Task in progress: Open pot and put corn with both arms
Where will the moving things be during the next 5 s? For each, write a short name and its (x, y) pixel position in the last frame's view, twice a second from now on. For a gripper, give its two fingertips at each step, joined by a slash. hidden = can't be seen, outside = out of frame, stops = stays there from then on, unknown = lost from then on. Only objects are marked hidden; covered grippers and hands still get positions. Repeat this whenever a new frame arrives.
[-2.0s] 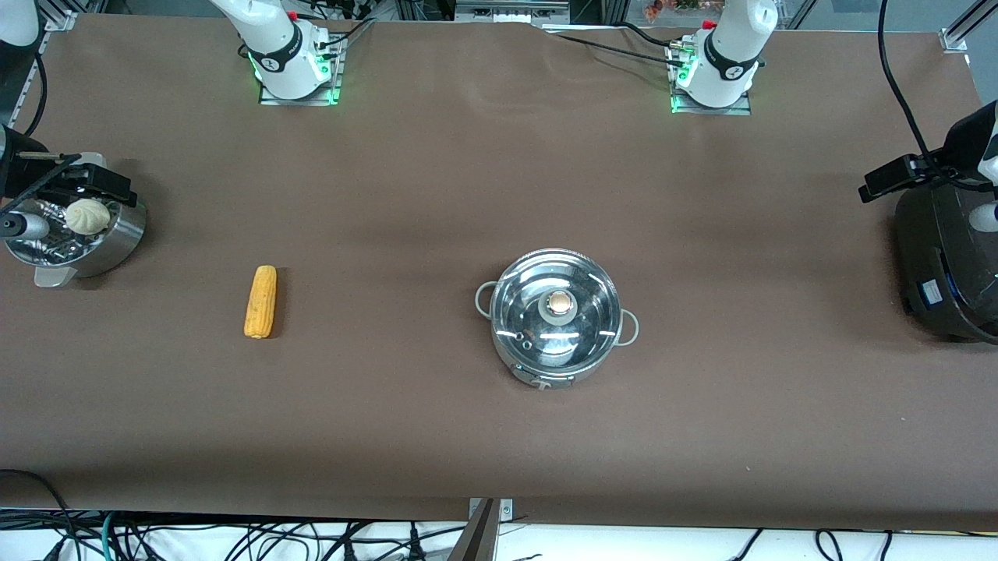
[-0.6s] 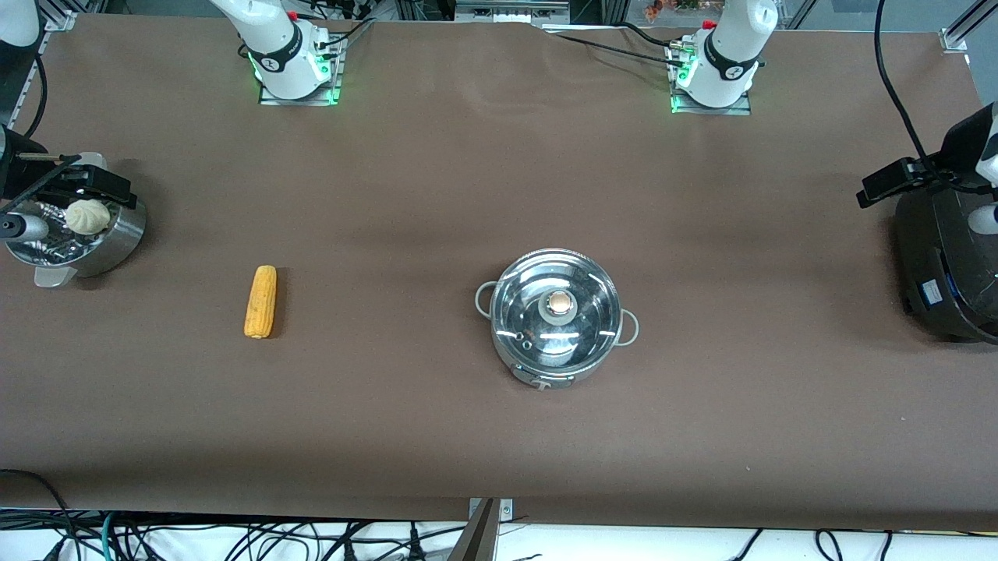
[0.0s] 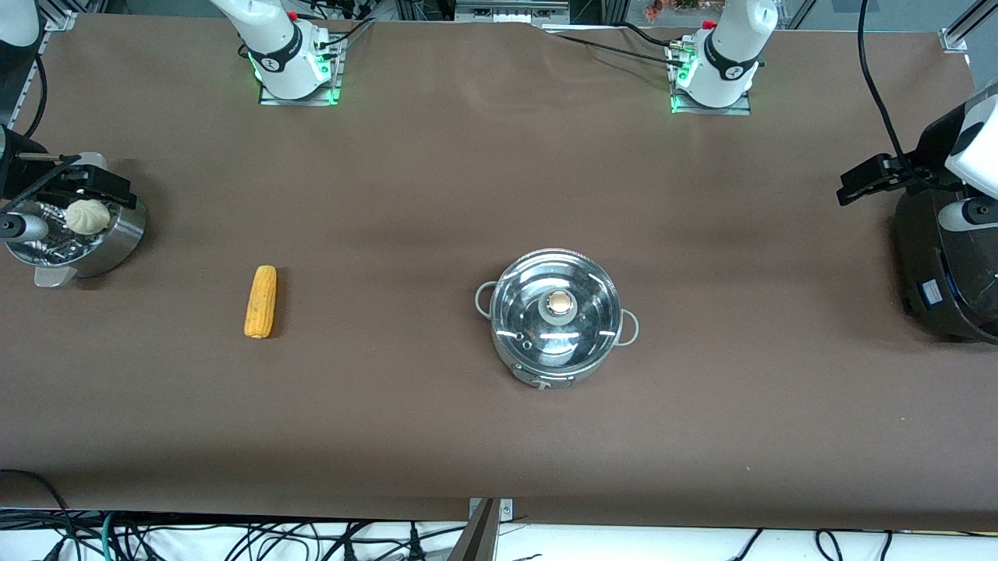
robot's left gripper: (842, 198)/(905, 190) (836, 197)/(900, 190) (837, 198)/(901, 191) (837, 198)/(901, 191) (837, 198)/(901, 191) (834, 203)/(897, 196) (785, 227)/(845, 225) (672, 252)/(728, 253) (576, 274)/(627, 271) (535, 290)/(584, 289) (532, 297)/(578, 295)
robot's right gripper: (69, 202)/(131, 203) (69, 202)/(130, 203) (63, 209)/(125, 210) (88, 227)/(146, 228) (121, 267)/(175, 267) (176, 296)/(223, 295) (205, 296)/(248, 295) (223, 305)/(264, 303) (237, 308)/(278, 307) stops

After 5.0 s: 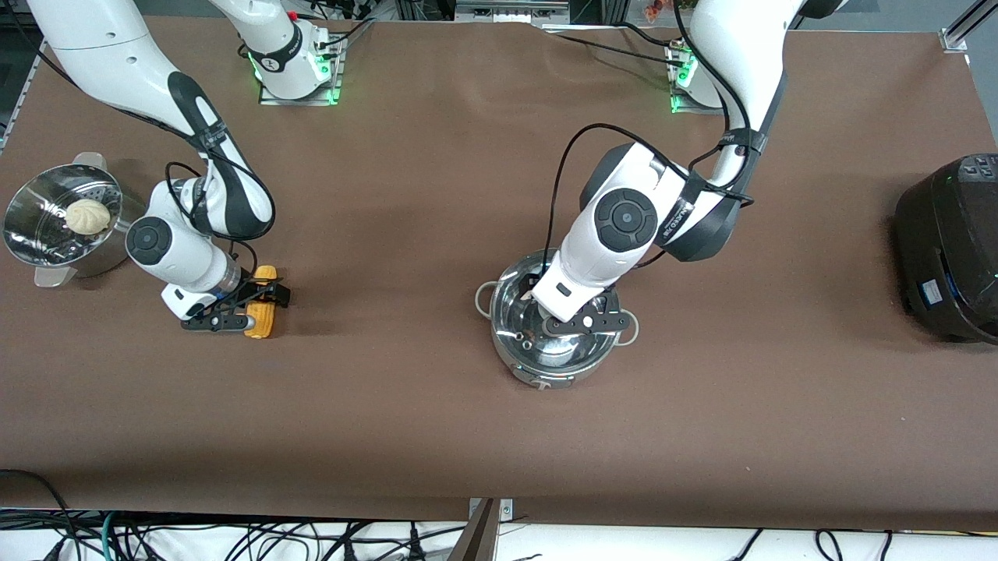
yellow corn cob: (260, 301) (260, 301) (256, 307) (235, 308) (206, 304) (210, 299) (294, 286) (382, 274) (472, 276) (507, 284) (540, 293)
glass pot lid with knob: (555, 307) (555, 307) (555, 307) (555, 307) (560, 307) (650, 313) (715, 317) (766, 322) (758, 338) stops
robot's left gripper: (532, 297)/(578, 295) (532, 303)/(575, 301) (539, 307)/(574, 305) (543, 307)/(568, 305) (549, 306)/(574, 305) (640, 306)/(668, 306) (732, 299)/(757, 303) (763, 317)/(786, 324) (753, 332)/(775, 340) (753, 333)/(775, 341) (745, 321)/(785, 336)
robot's right gripper: (243, 304)/(282, 303) (254, 306)/(274, 305) (250, 311)/(269, 310) (231, 312)/(246, 311) (204, 307)/(221, 306) (207, 304)/(224, 302) (275, 290)/(293, 289) (378, 277)/(397, 277) (469, 280)/(487, 281) (522, 285)/(540, 286) (547, 300)/(564, 300)

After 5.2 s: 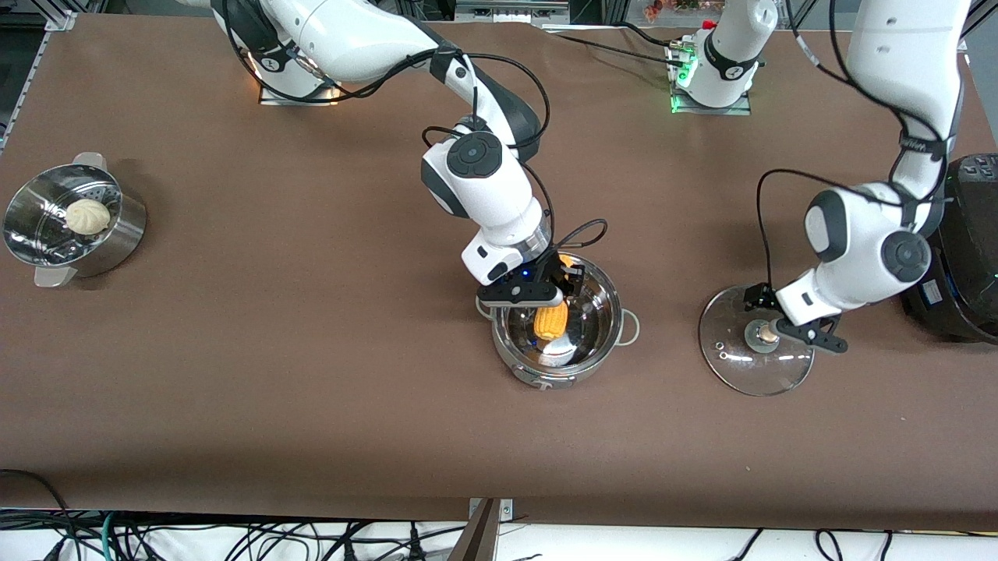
yellow corn cob: (554, 296) (555, 300) (557, 306) (561, 311) (565, 316) stops
robot's left gripper: (749, 308)/(790, 323) (787, 276)/(836, 293) (857, 218)/(918, 238) (898, 163)/(966, 182) (891, 169)/(960, 180) (882, 182)/(949, 179) (881, 184)/(948, 180) (877, 183)/(944, 181) (873, 184)/(938, 180) (864, 183)/(930, 180) (864, 182)/(930, 180)
robot's right gripper: (550, 304)/(567, 304) (549, 307)/(565, 306) (551, 311)/(566, 309) (552, 316)/(566, 314) (546, 320)/(567, 317) (536, 315)/(580, 309) (510, 288)/(560, 282) (347, 273)/(406, 270) (149, 252)/(210, 256) (31, 243)/(93, 247) (27, 171)/(92, 174)

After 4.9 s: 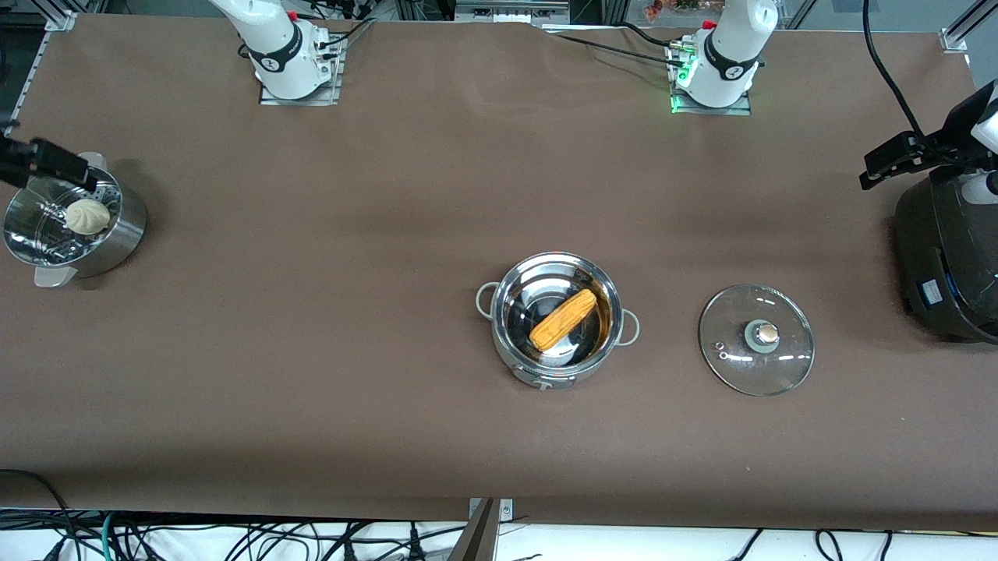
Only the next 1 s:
robot's right gripper: (29, 185)/(93, 189) (74, 167)/(137, 166) (81, 176)/(142, 175)

